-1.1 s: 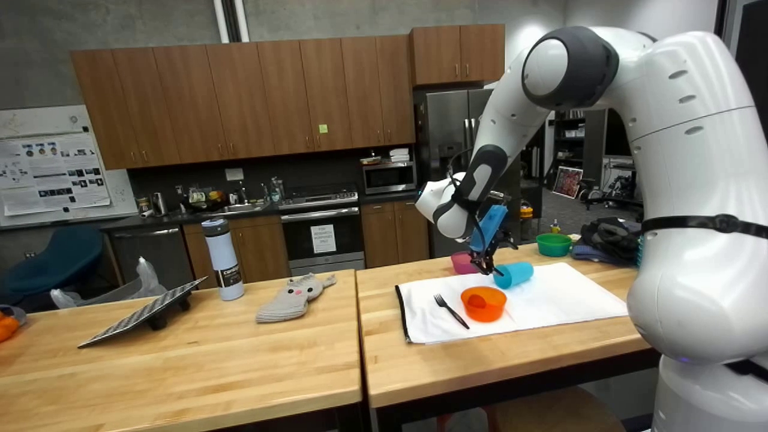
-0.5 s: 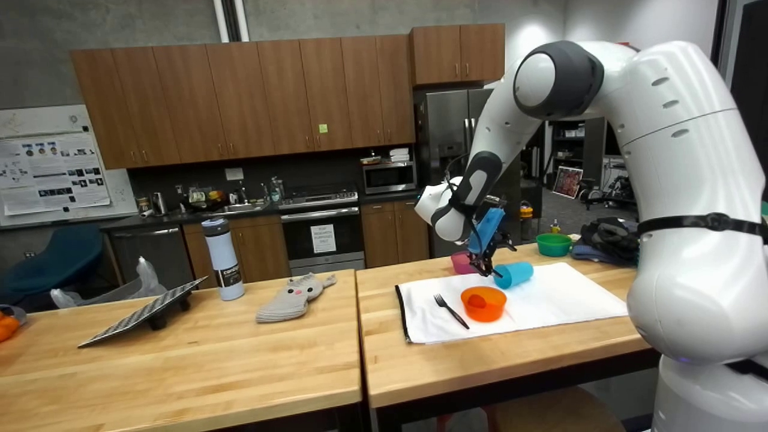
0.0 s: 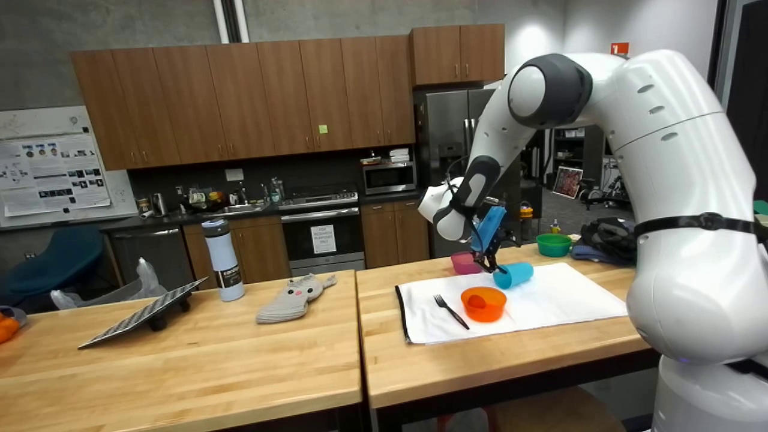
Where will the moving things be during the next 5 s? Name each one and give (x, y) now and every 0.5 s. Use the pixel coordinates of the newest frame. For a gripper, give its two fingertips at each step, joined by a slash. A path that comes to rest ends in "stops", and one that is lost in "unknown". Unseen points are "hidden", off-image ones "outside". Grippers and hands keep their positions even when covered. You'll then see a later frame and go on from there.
blue plastic cup: (514, 275) (514, 273) (510, 271) (492, 268) (488, 268) (507, 280) (534, 285) (539, 285) stops
gripper: (519, 247)/(506, 272) (518, 253)/(510, 269) (507, 259)/(505, 263) (493, 253)/(492, 255) (490, 253)/(489, 254) (511, 263)/(510, 264) (539, 269)/(539, 270) (548, 268)/(547, 269) (552, 270)/(551, 271) (542, 269)/(541, 269) (550, 270)/(549, 270)

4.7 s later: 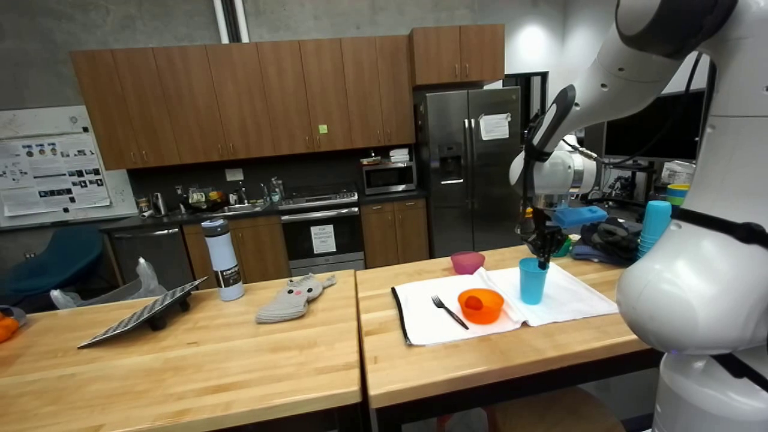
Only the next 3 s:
gripper: (544, 269)/(543, 270) (557, 272)/(555, 272) (564, 277)/(557, 279) (570, 272)/(555, 278) (571, 247)/(548, 256) (554, 231)/(531, 243) (534, 234)/(510, 245)

